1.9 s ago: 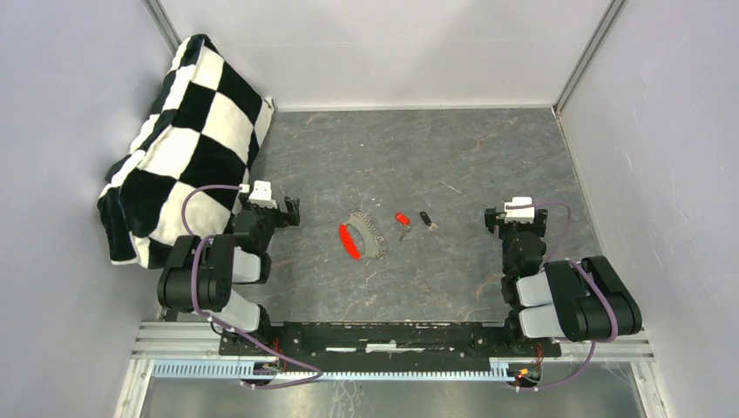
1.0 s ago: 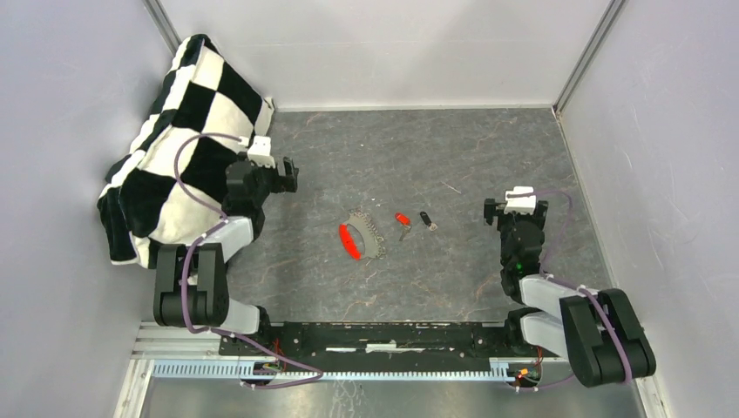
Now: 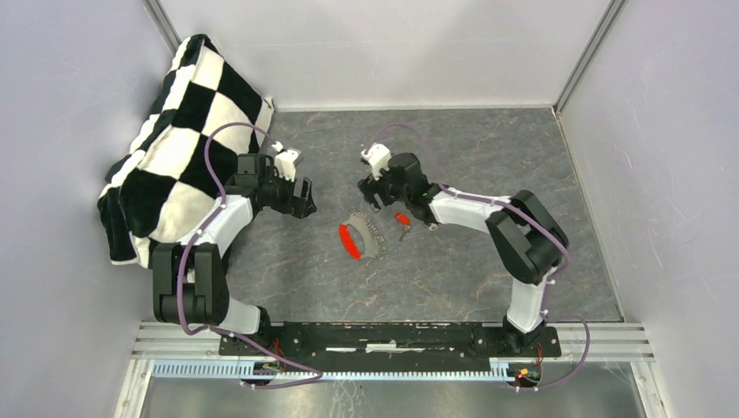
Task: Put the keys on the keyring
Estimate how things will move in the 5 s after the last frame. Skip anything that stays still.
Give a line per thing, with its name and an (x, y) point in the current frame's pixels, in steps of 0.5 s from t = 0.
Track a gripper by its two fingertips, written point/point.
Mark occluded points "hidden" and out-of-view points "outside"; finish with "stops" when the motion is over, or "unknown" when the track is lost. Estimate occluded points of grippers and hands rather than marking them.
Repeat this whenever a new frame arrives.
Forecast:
metal keyring with red handle: (361, 236) (361, 236) (362, 235) (363, 234) (355, 240) (344, 247) (341, 259) (333, 267) (326, 254) (325, 256) (326, 262)
robot's left gripper: (291, 200)/(315, 208) (293, 203)/(315, 212) (291, 204)/(313, 212) (292, 208)/(313, 216) (295, 201)/(313, 216) (306, 205)/(311, 227) (314, 224)/(315, 240) (317, 230)/(318, 245) (320, 236)/(320, 244) (321, 239)/(321, 239) (325, 242)/(325, 242)
robot's right gripper: (367, 196)/(385, 179) (347, 212)/(360, 195) (351, 211)/(357, 204) (354, 207)/(354, 207) (347, 199)/(347, 199) (336, 217)/(336, 217) (332, 231)/(332, 231) (326, 239)/(326, 239) (323, 237)/(323, 237) (320, 238)/(320, 238) (346, 251)/(344, 230)

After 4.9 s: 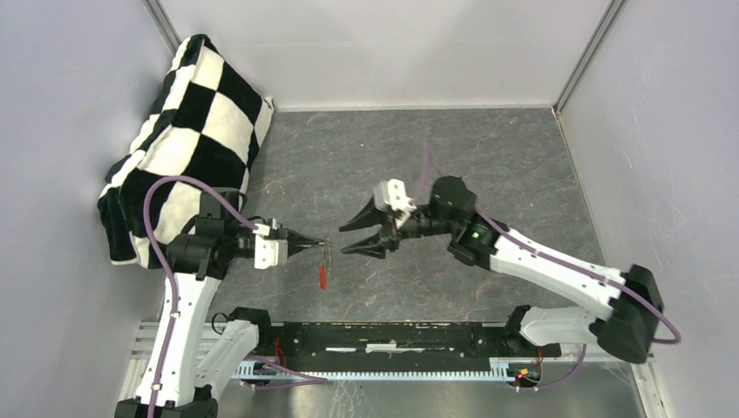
robot's right gripper: (341, 249)/(339, 230) (350, 247)/(349, 228) (342, 248)/(340, 231) (405, 205)/(418, 197) (425, 226)/(436, 220) (425, 228)/(432, 225) (427, 222)/(427, 222) (417, 218)/(425, 213) (425, 221)/(434, 217) (423, 222)/(427, 220) (427, 226)/(433, 223)

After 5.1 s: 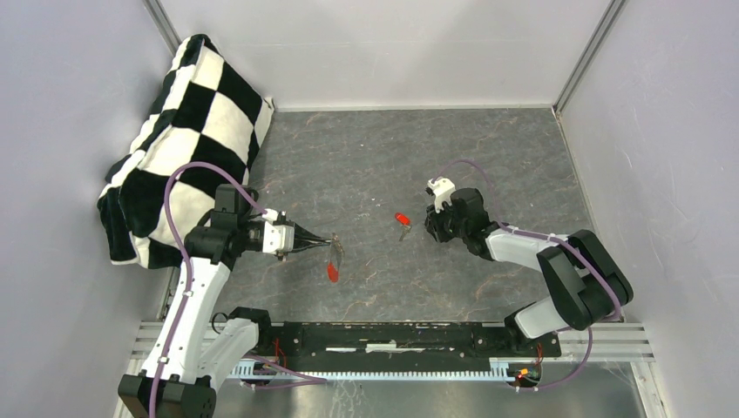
metal keyring with red handle: (335, 259) (335, 259) (335, 259) (335, 259) (335, 259) (335, 259) (335, 260) (338, 267) (344, 281) stops
key with black tag: hidden hidden (423, 223) (423, 223) (422, 223) (415, 226) (385, 243) (361, 248) (365, 255) (358, 258) (354, 260)
robot's left gripper: (330, 242)/(330, 242) (330, 242)/(330, 242) (330, 242)/(330, 242) (330, 242)/(330, 242) (330, 242)/(330, 242) (330, 242)/(330, 242) (331, 244)/(331, 244) (334, 250)/(334, 250) (342, 265)/(342, 265) stops
robot's right gripper: (428, 228)/(433, 225) (428, 228)/(429, 227) (422, 220)/(422, 220) (422, 227)/(432, 221) (427, 226)/(427, 226) (419, 220)/(419, 220) (389, 239)/(389, 239) (362, 243)/(362, 243) (367, 246)/(367, 246) (360, 256)/(360, 256) (358, 256)/(358, 256)

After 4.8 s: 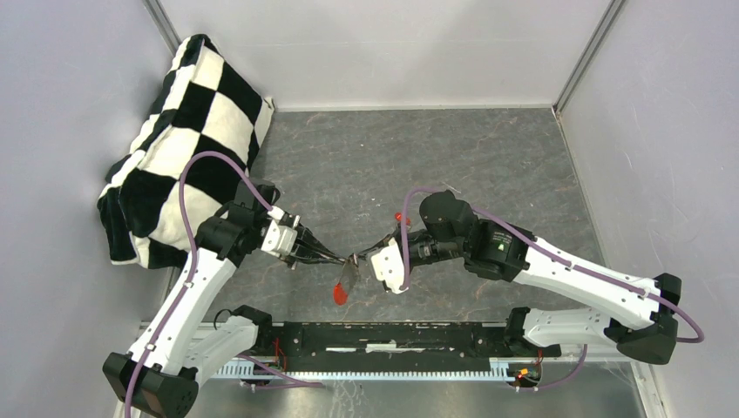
robot's right gripper: (358, 256)/(358, 256) (356, 256)/(356, 256) (355, 257)/(355, 257) (354, 258)/(354, 258) (351, 258)/(351, 258) (345, 257)/(345, 257) (349, 241)/(349, 241) (363, 250)/(363, 250) (358, 258)/(358, 258) (358, 252)/(358, 252) (356, 251)/(356, 251)

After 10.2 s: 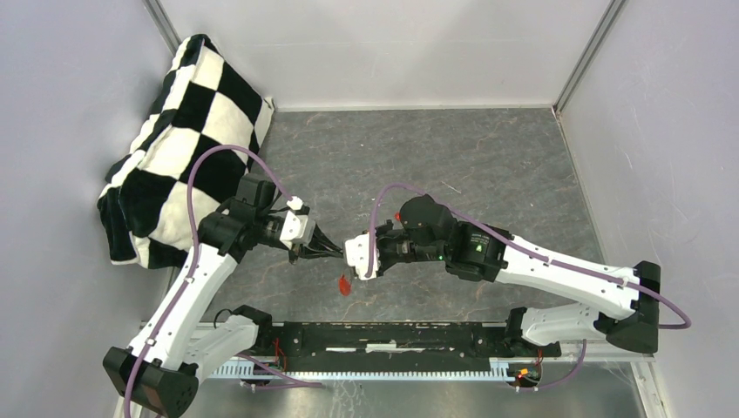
metal keyring with red handle: (346, 272) (345, 272) (343, 271) (350, 267) (354, 264) (355, 262) (355, 257) (356, 252) stops
key with black tag: hidden hidden hidden (352, 246) (352, 243) (352, 238) (354, 234) (354, 230) (352, 228) (351, 227) (351, 222)
robot's left gripper: (345, 255)/(345, 255) (345, 256)/(345, 256) (345, 257)/(345, 257) (345, 254)/(345, 254) (350, 240)/(350, 240) (350, 242)/(350, 242) (350, 242)/(350, 242) (351, 232)/(351, 232) stops
robot's right gripper: (346, 246)/(346, 246) (339, 245)/(339, 245) (336, 245)/(336, 245) (335, 244)/(335, 239) (340, 230)/(339, 221) (344, 232)/(342, 222) (344, 224)/(343, 208) (357, 234)/(354, 215) (351, 238)/(349, 224) (351, 229)/(350, 216) (348, 227)/(348, 226)

